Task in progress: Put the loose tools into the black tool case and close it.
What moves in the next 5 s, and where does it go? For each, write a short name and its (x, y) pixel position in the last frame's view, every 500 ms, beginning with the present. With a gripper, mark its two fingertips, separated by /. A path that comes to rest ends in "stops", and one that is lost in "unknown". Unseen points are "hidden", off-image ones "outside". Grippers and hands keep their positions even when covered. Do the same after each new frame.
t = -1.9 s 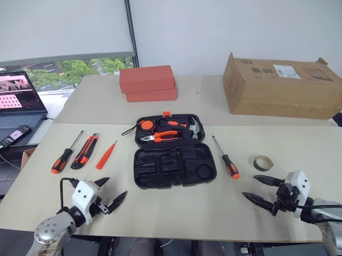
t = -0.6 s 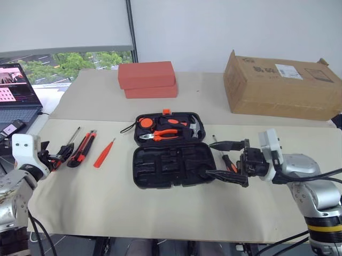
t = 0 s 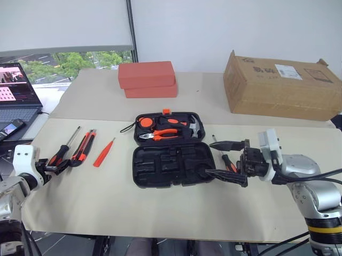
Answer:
black and orange screwdriver: (61, 151) (53, 147) (131, 128) (153, 146) (158, 150) stops
black and orange screwdriver: (227, 161) (227, 161) (229, 161) (227, 160) (227, 160) (227, 160) (223, 158) (224, 159) (231, 150) (198, 143) (185, 150)
left gripper: (48, 159)/(69, 161) (52, 151)/(58, 153) (121, 130)/(126, 136) (144, 144)/(145, 151) (152, 133)/(156, 147) (170, 140)/(171, 142) (165, 146)/(166, 149) (166, 140)/(168, 147) (157, 138)/(158, 160) (133, 139)/(142, 161) (122, 147)/(135, 169)
right gripper: (209, 145)/(205, 171) (209, 139)/(204, 165) (224, 138)/(216, 159) (234, 143)/(224, 165) (237, 144)/(226, 165) (234, 145)/(223, 167) (235, 151)/(224, 172) (236, 154)/(220, 165) (235, 150)/(229, 155) (204, 141)/(201, 148) (190, 142)/(191, 155)

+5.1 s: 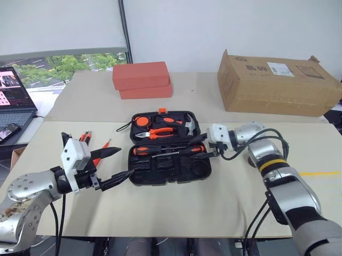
orange voltage tester pen: (99, 155) (99, 155) (100, 155) (102, 154) (102, 154) (101, 156) (101, 155) (101, 155) (109, 150) (141, 144) (156, 155)
left gripper: (121, 148)/(134, 171) (122, 147)/(135, 169) (123, 149)/(135, 170) (117, 151)/(131, 170) (99, 146)/(119, 154) (98, 151)/(105, 153) (99, 153)/(107, 154) (93, 157)/(110, 157) (105, 153)/(111, 154) (136, 143)/(138, 149) (150, 152)/(150, 158)
right gripper: (189, 142)/(190, 157) (183, 121)/(179, 140) (178, 149)/(177, 152) (178, 146)/(177, 153) (179, 132)/(177, 153) (184, 128)/(182, 152) (186, 129)/(184, 151) (187, 129)/(185, 152) (190, 129)/(188, 152) (202, 133)/(198, 155) (209, 134)/(203, 156)

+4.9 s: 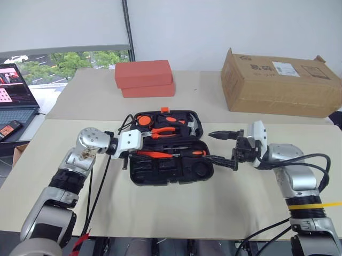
orange and black utility knife: hidden hidden hidden (81, 149) (81, 149) (81, 149) (80, 149) (81, 149) (81, 149) (105, 126) (148, 157)
left gripper: (150, 152)/(150, 157) (149, 154)/(149, 160) (149, 152)/(149, 162) (149, 147)/(149, 162) (159, 145)/(160, 149) (158, 151)/(159, 154) (148, 150)/(151, 152) (103, 148)/(115, 148) (75, 153)/(90, 151) (103, 126)/(111, 132) (143, 155)/(145, 163)
right gripper: (208, 134)/(203, 156) (209, 134)/(203, 156) (209, 134)/(203, 156) (209, 133)/(203, 155) (208, 134)/(201, 156) (206, 133)/(201, 156) (204, 131)/(198, 154) (196, 129)/(192, 152) (193, 127)/(190, 150) (197, 130)/(193, 153) (208, 132)/(202, 156)

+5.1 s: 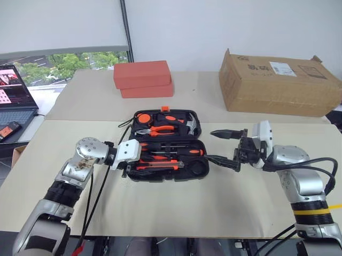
orange and black utility knife: (158, 166) (160, 168) (161, 171) (162, 171) (162, 171) (161, 171) (160, 171) (162, 171) (163, 171) (161, 171) (159, 172)
black tape roll: (259, 162) (260, 162) (260, 162) (262, 163) (262, 162) (261, 162) (257, 155) (215, 155) (202, 165) (199, 168) (198, 168)
left gripper: (152, 164)/(152, 172) (156, 165)/(155, 175) (165, 147)/(164, 165) (174, 161)/(174, 166) (173, 148)/(174, 164) (172, 134)/(173, 162) (168, 141)/(169, 168) (157, 147)/(158, 174) (155, 146)/(157, 174) (136, 131)/(144, 151) (122, 118)/(134, 126)
right gripper: (210, 133)/(204, 156) (209, 130)/(203, 153) (209, 131)/(203, 154) (214, 134)/(207, 156) (236, 144)/(227, 161) (258, 154)/(248, 166) (253, 154)/(249, 159) (212, 156)/(208, 161) (196, 163)/(195, 178) (204, 135)/(196, 149) (197, 123)/(194, 127)

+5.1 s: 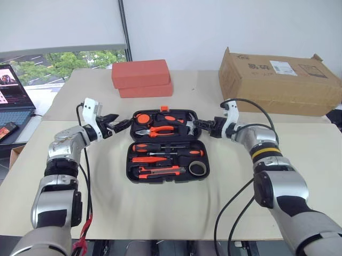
black and orange screwdriver: (155, 147) (151, 148) (151, 148) (148, 150) (147, 151) (152, 153) (160, 156) (167, 158) (170, 155) (168, 149) (166, 151)
black and orange screwdriver: (181, 153) (177, 153) (177, 153) (174, 158) (172, 161) (178, 161) (187, 161) (195, 160) (197, 158) (193, 154) (191, 158)
orange voltage tester pen: (151, 159) (147, 159) (147, 159) (142, 161) (139, 162) (145, 165) (156, 169) (165, 172) (168, 169) (164, 161) (160, 162)
orange and black utility knife: (159, 172) (155, 172) (155, 172) (148, 175) (144, 177) (152, 179) (166, 182) (178, 184) (179, 181) (174, 173) (169, 175)
black tape roll: (197, 169) (193, 167) (193, 167) (187, 175) (183, 180) (191, 179) (204, 176) (216, 174) (217, 172) (212, 169) (208, 174)
black tool case: (167, 147) (164, 147) (164, 147) (160, 150) (158, 151) (163, 152) (172, 153) (180, 153) (181, 149) (180, 142) (180, 158)
left gripper: (119, 115)/(133, 121) (130, 124)/(143, 127) (132, 127)/(144, 129) (135, 125)/(141, 127) (134, 124)/(139, 127) (134, 127)/(139, 130) (136, 131)/(139, 134) (137, 134)/(139, 137) (140, 129)/(141, 132) (139, 124)/(141, 129) (131, 138)/(136, 151)
right gripper: (195, 122)/(193, 124) (197, 122)/(196, 124) (199, 122)/(198, 124) (197, 124)/(196, 126) (197, 128)/(196, 130) (199, 128)/(198, 130) (203, 125)/(202, 127) (207, 122)/(206, 124) (212, 119)/(211, 121) (219, 120)/(217, 124) (227, 151)/(224, 167)

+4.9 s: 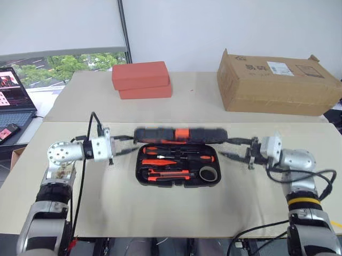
black tool case: (180, 156) (179, 160) (172, 142) (171, 136) stops
left gripper: (135, 138)/(139, 148) (126, 133)/(133, 156) (152, 110)/(162, 131) (167, 115)/(177, 133) (168, 117)/(179, 136) (170, 120)/(181, 139) stops
right gripper: (224, 140)/(219, 153) (226, 176)/(229, 202) (197, 152)/(188, 169) (205, 144)/(194, 158) (198, 148)/(191, 157) (190, 151)/(188, 155) (187, 152)/(186, 154) (182, 147)/(181, 149) (192, 152)/(191, 154) (185, 148)/(184, 151) (188, 153)/(187, 155)

